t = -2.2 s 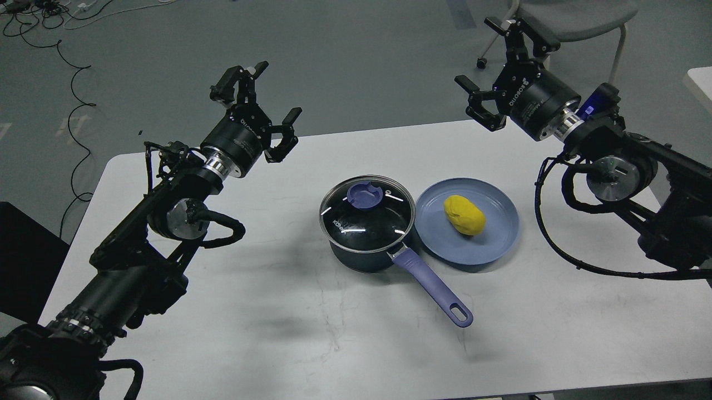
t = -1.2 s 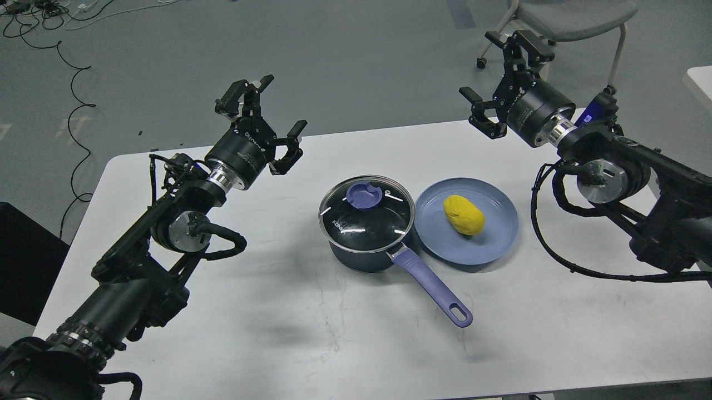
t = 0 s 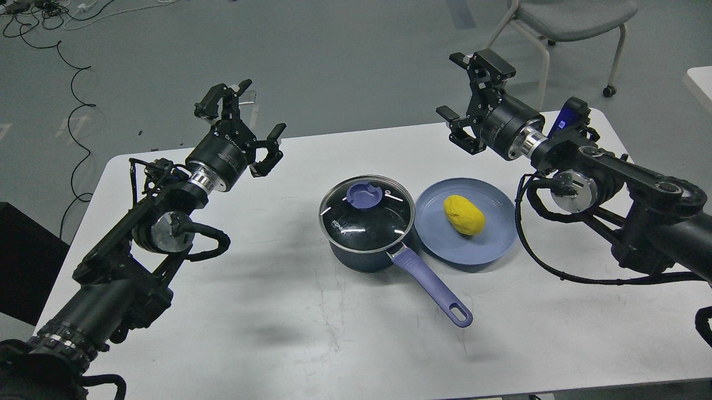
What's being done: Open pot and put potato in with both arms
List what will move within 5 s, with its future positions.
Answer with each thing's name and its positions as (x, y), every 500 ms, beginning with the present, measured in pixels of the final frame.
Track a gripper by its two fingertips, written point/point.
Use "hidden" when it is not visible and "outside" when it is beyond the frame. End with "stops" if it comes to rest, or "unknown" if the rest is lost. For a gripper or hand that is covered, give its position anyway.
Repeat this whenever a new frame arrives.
glass lid with blue knob: (367, 211) (367, 211) (367, 211) (367, 211) (368, 211) (368, 211) (369, 213) (372, 215) (370, 213) (368, 211) (358, 197)
robot's left gripper: (243, 78)/(277, 117) (246, 42)/(255, 84) (343, 118)/(305, 102) (400, 180)/(365, 147) (401, 198)/(368, 167) (397, 200)/(364, 170) (393, 204)/(360, 175) (395, 217)/(364, 186) (392, 214)/(361, 184) (382, 199)/(364, 183) (384, 194)/(368, 179)
robot's right gripper: (455, 55)/(441, 104) (478, 36)/(460, 87) (507, 33)/(486, 82) (514, 45)/(494, 93) (520, 45)/(500, 93) (522, 46)/(502, 94) (524, 46)/(505, 94) (527, 51)/(508, 99) (527, 53)/(508, 100) (529, 58)/(512, 105) (529, 60)/(512, 106)

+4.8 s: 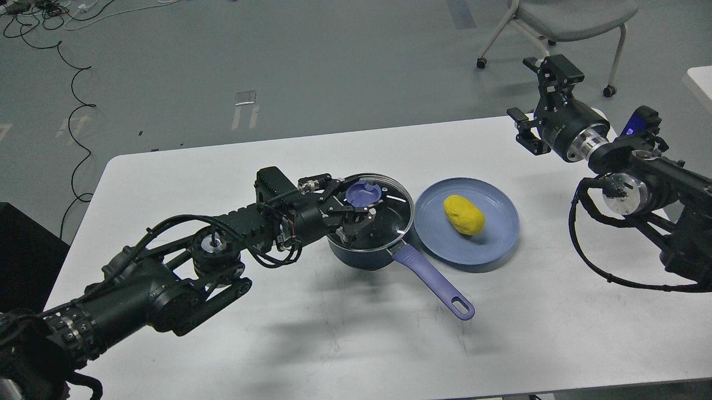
glass lid with blue knob: (366, 210) (346, 174) (272, 193) (242, 219) (239, 233) (237, 245) stops
yellow potato: (464, 216) (464, 216) (464, 216) (464, 216) (464, 216) (464, 216) (465, 216) (464, 216) (443, 191) (417, 162) (359, 167)
robot's left gripper: (384, 200)/(368, 185) (364, 157)/(348, 142) (275, 174)/(258, 162) (245, 214)/(227, 205) (249, 235)/(220, 219) (251, 229)/(217, 214) (192, 47)/(173, 72) (188, 50)/(173, 77) (185, 59)/(169, 85) stops
robot's right gripper: (529, 59)/(512, 106) (529, 55)/(511, 102) (525, 55)/(508, 102) (526, 57)/(509, 103) (527, 56)/(510, 103) (521, 58)/(506, 105) (438, 146)/(465, 157) (451, 202)/(481, 193) (456, 212)/(467, 208) (450, 180)/(460, 176) (353, 160)/(365, 154)

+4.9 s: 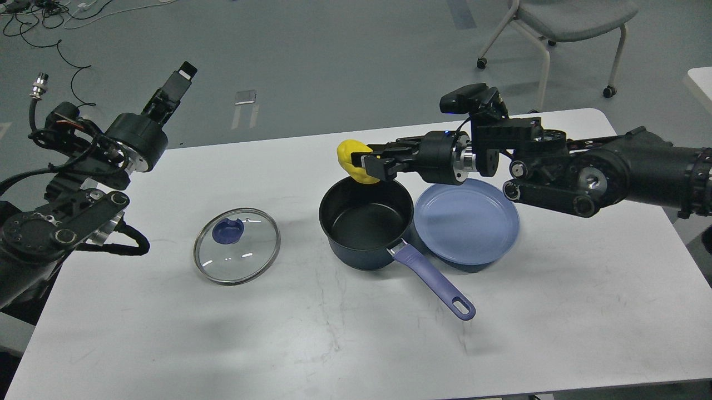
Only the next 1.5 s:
yellow potato: (358, 161) (363, 217) (350, 231) (345, 232)
robot's left gripper: (188, 61)/(172, 87) (189, 56)/(173, 83) (215, 33)/(219, 74) (246, 56)/(274, 99)
robot's right gripper: (362, 153)/(373, 147) (348, 199)/(378, 181) (357, 81)/(386, 95) (448, 44)/(438, 95)

